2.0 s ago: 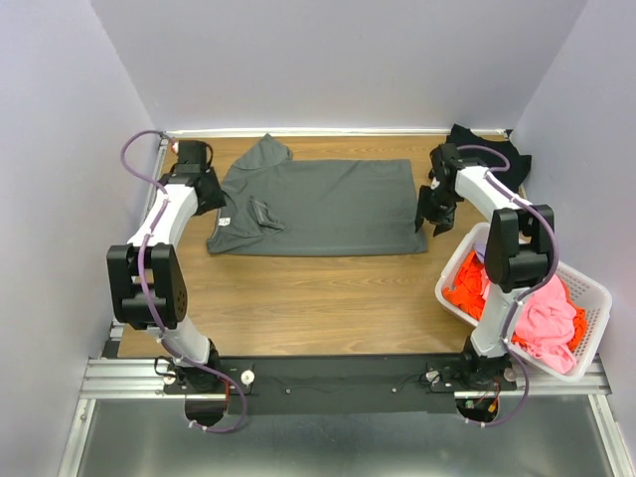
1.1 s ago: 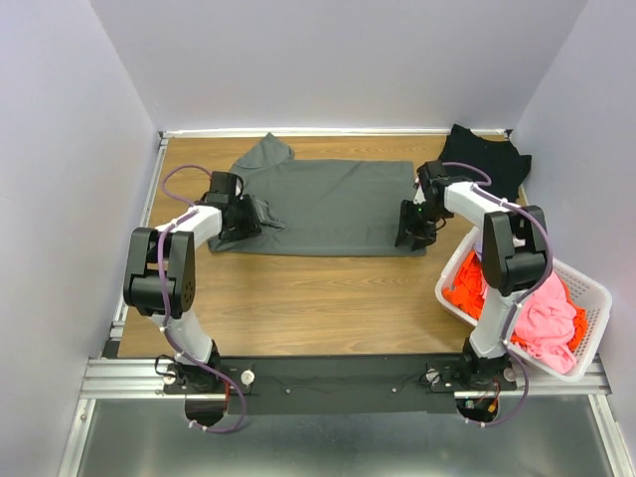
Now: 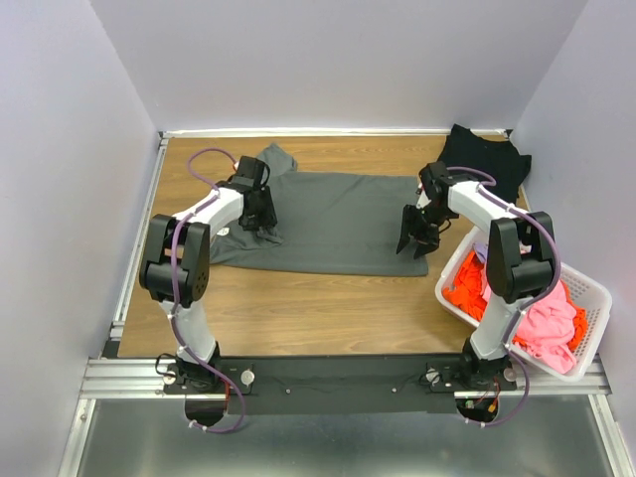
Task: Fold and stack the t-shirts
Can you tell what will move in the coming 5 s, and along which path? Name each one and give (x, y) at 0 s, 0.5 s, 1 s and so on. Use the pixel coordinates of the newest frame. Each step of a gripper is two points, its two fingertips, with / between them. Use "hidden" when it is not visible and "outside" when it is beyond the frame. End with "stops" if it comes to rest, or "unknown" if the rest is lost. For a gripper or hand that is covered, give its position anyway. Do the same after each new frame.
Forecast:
grey t-shirt: (316, 220) (316, 220) (316, 220) (316, 220) (316, 220) (316, 220) (314, 225) (312, 243) (313, 254) stops
robot's left gripper: (259, 228)/(274, 224) (269, 229)/(283, 226) (286, 225)/(300, 222) (291, 217)/(305, 214) (274, 197)/(287, 193) (259, 231)/(272, 226) (254, 236)/(266, 231) (248, 255)/(260, 250) (240, 266)/(253, 260) (241, 178)/(256, 173) (254, 159)/(269, 156)
robot's right gripper: (398, 252)/(414, 257) (398, 251)/(414, 256) (398, 255)/(414, 260) (398, 255)/(414, 260) (398, 242)/(414, 247) (393, 233)/(408, 237) (395, 248)/(410, 253) (395, 269)/(411, 274) (397, 268)/(413, 273) (408, 203)/(424, 209) (408, 207)/(422, 213)

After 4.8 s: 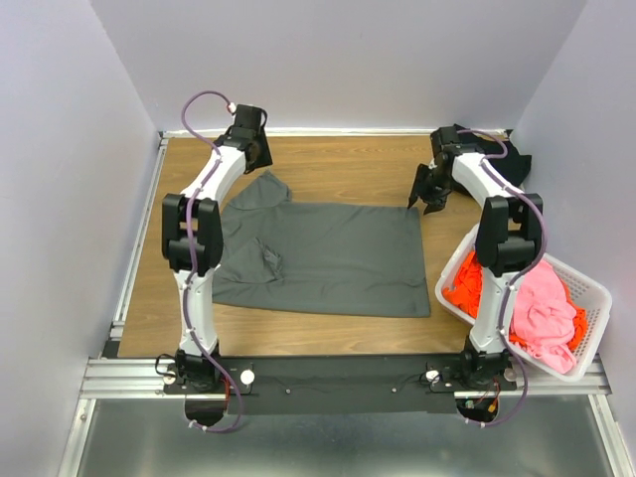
grey t-shirt: (313, 254) (313, 254) (313, 254) (313, 254) (314, 254) (315, 251) (317, 241) (319, 237) (319, 243) (319, 250) (319, 253)
robot's left gripper: (249, 166)/(264, 162) (257, 162)/(271, 159) (258, 172)/(271, 169) (260, 175)/(271, 173) (264, 174)/(267, 173) (265, 173)/(265, 173) (263, 149)/(263, 149) (260, 160)/(260, 160) (252, 188)/(252, 188) (247, 198)/(247, 198) (245, 214)/(245, 214)
robot's right gripper: (409, 208)/(423, 213) (410, 204)/(423, 209) (411, 201)/(424, 207) (412, 201)/(425, 207) (413, 209)/(418, 211) (414, 211)/(414, 211) (414, 187)/(414, 187) (417, 197)/(417, 197) (421, 205)/(421, 205) (421, 213)/(421, 213) (423, 219)/(423, 219)

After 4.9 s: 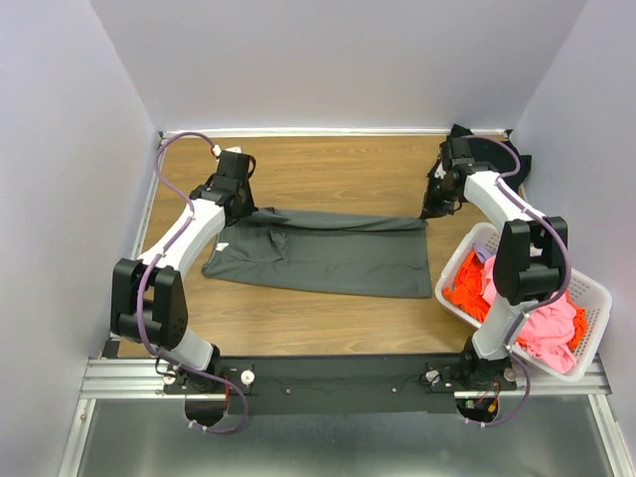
grey t-shirt: (319, 252) (319, 253) (319, 253) (319, 253) (319, 253) (319, 253) (318, 253) (316, 249) (310, 248) (303, 243) (308, 241)
robot's left gripper: (245, 209)/(245, 209) (231, 241)/(248, 237) (241, 217)/(262, 212) (268, 225)/(289, 222) (275, 248)/(295, 246) (272, 228)/(293, 224) (255, 242)/(275, 237) (252, 221)/(272, 217) (257, 196)/(276, 196) (277, 182)/(295, 184) (310, 181)/(327, 185)
robot's right gripper: (423, 217)/(423, 217) (419, 232)/(429, 234) (411, 220)/(427, 224) (406, 223)/(421, 227) (405, 227)/(419, 231) (401, 223)/(415, 227) (389, 233)/(402, 236) (383, 250)/(397, 254) (360, 275)/(373, 278) (327, 289)/(341, 291) (315, 291)/(329, 293)

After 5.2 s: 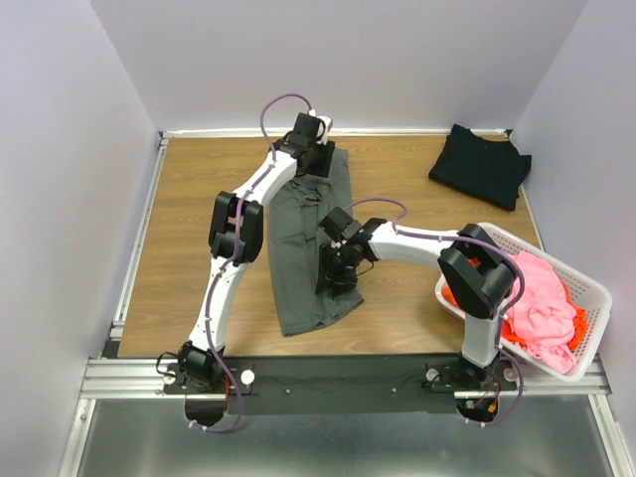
robot's left gripper: (307, 169)/(325, 173) (289, 152)/(310, 154) (292, 279)/(314, 279) (288, 306)/(309, 302) (284, 311)/(304, 307) (278, 319)/(296, 316) (277, 331)/(294, 329) (279, 331)/(295, 329) (285, 332)/(291, 331) (290, 328)/(290, 328) (299, 325)/(299, 325)
robot's right gripper: (317, 291)/(332, 294) (339, 290)/(356, 293) (366, 308)/(383, 310) (361, 307)/(378, 308) (360, 309)/(369, 310) (365, 313)/(365, 313) (365, 312)/(365, 312) (365, 312)/(365, 312) (364, 311)/(364, 311) (366, 310)/(366, 310) (366, 320)/(366, 320)

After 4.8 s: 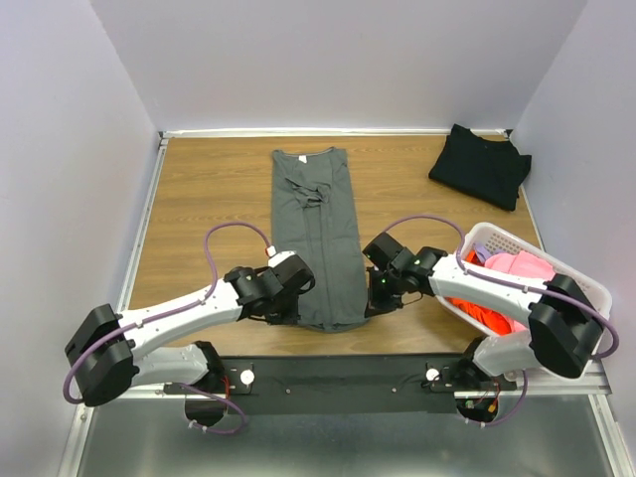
grey t-shirt: (317, 241) (317, 241) (317, 237) (318, 229) (318, 220) (317, 215) (318, 213) (318, 213) (318, 213) (316, 215) (314, 220)
robot's left gripper: (295, 321)/(295, 321) (304, 320)/(304, 320) (304, 307)/(304, 307) (292, 273)/(292, 273) (288, 235)/(288, 235) (282, 220)/(282, 220) (264, 205)/(293, 199) (264, 226)/(294, 221) (309, 244)/(338, 245) (317, 254)/(345, 258) (319, 260)/(346, 265)
robot's right gripper: (366, 314)/(366, 314) (363, 313)/(363, 313) (354, 283)/(354, 283) (351, 256)/(351, 256) (354, 223)/(354, 223) (352, 209)/(352, 209) (339, 196)/(355, 199) (338, 206)/(356, 207) (329, 225)/(345, 226) (322, 209)/(338, 211) (328, 172)/(344, 176)

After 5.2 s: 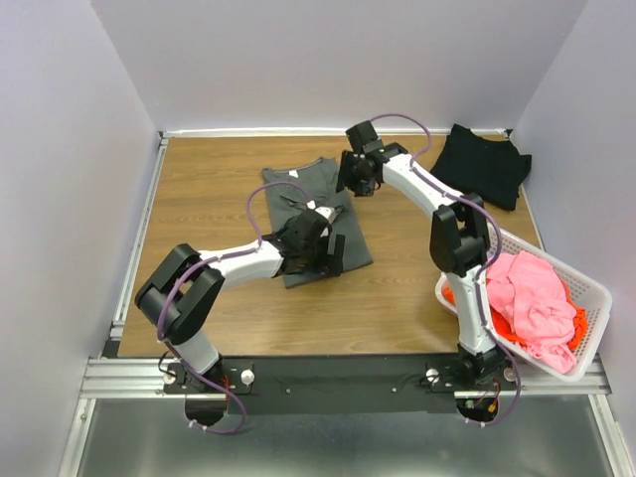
robot's left gripper: (313, 264)/(341, 270) (312, 252)/(341, 256) (307, 257)/(336, 261) (303, 255)/(332, 258) (299, 237)/(328, 238) (294, 211)/(323, 212) (280, 210)/(309, 209) (272, 277)/(301, 274) (269, 289)/(290, 283) (276, 285)/(288, 282) (281, 283)/(285, 282)
robot's right gripper: (337, 192)/(354, 196) (355, 238)/(371, 241) (362, 260)/(375, 261) (367, 266)/(368, 266) (366, 269)/(366, 269) stops

